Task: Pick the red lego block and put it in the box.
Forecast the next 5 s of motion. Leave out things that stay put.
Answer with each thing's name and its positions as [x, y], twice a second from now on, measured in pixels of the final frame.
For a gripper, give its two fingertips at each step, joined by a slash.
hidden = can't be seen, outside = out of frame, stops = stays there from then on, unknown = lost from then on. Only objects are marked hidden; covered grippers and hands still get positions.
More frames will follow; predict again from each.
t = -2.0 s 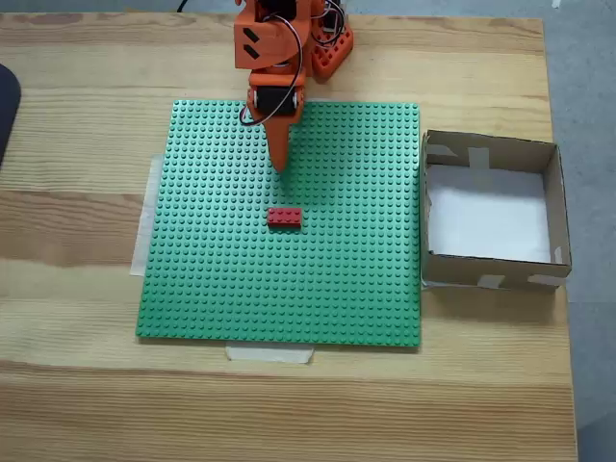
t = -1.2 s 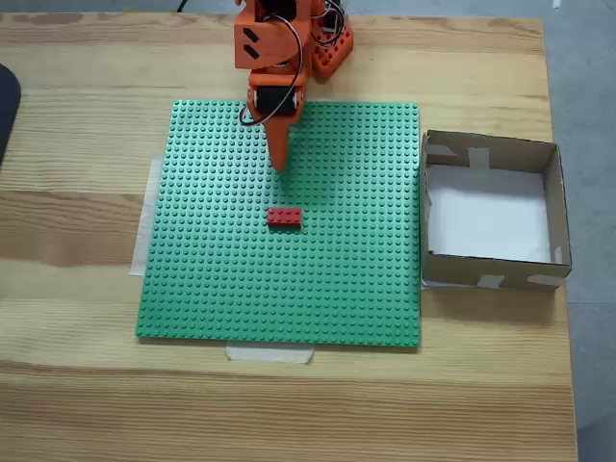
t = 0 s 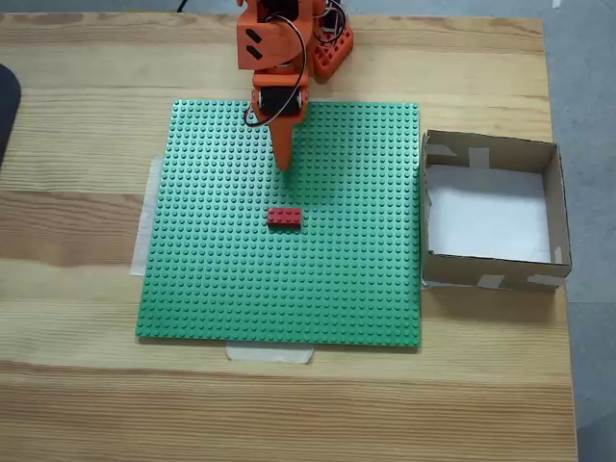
orange gripper: [284, 169]/[284, 165] [289, 163]/[289, 159] [283, 159]/[284, 154] [275, 158]/[277, 152] [275, 159]/[276, 153] [272, 167]/[273, 161] [271, 181]/[273, 171] [272, 200]/[274, 184] [273, 221]/[275, 192] [275, 232]/[276, 197] [276, 237]/[278, 200]

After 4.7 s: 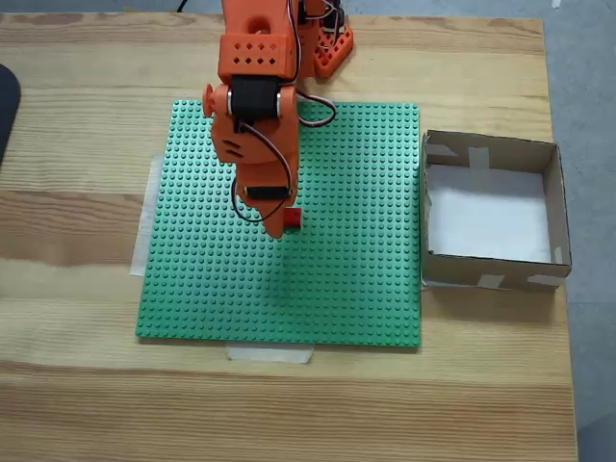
red lego block: [284, 218] [284, 218] [284, 218] [284, 218] [284, 218] [285, 216] [283, 217] [285, 221] [314, 214] [371, 193] [428, 172]
orange gripper: [275, 236]/[277, 198] [277, 238]/[279, 201] [278, 240]/[280, 204] [279, 237]/[280, 206] [281, 232]/[282, 207] [282, 228]/[283, 208] [281, 230]/[282, 209] [283, 233]/[284, 212] [313, 226]/[312, 205] [373, 203]/[368, 183] [432, 180]/[423, 162]

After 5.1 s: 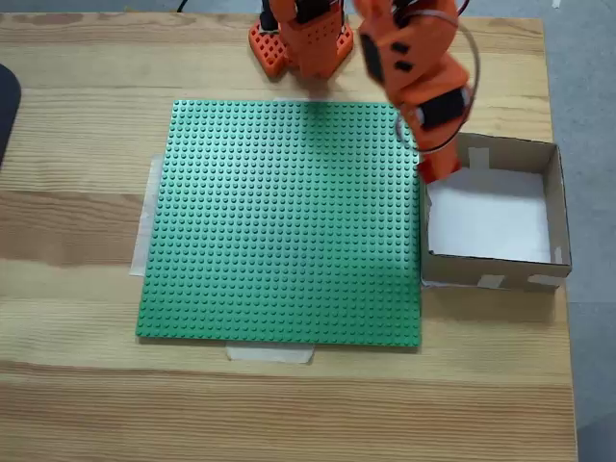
red lego block: [439, 167] [464, 175] [483, 185] [494, 180] [496, 188] [498, 194] [499, 195] [498, 203] [497, 222] [496, 233] [496, 233]
orange gripper: [444, 176]/[434, 158] [470, 184]/[459, 166] [493, 193]/[480, 176] [504, 188]/[490, 171] [507, 196]/[492, 179] [509, 202]/[494, 185] [509, 204]/[495, 187] [505, 198]/[491, 180] [495, 181]/[481, 163] [462, 164]/[450, 146] [378, 152]/[372, 138]

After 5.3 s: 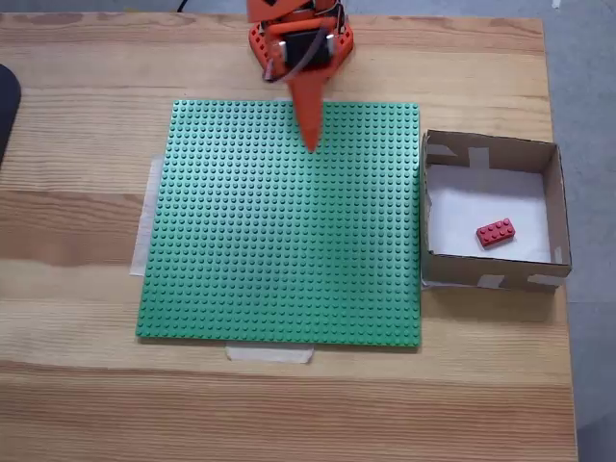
orange gripper: [312, 151]/[311, 142] [282, 166]/[283, 161] [282, 175]/[282, 170] [285, 178]/[285, 174] stops

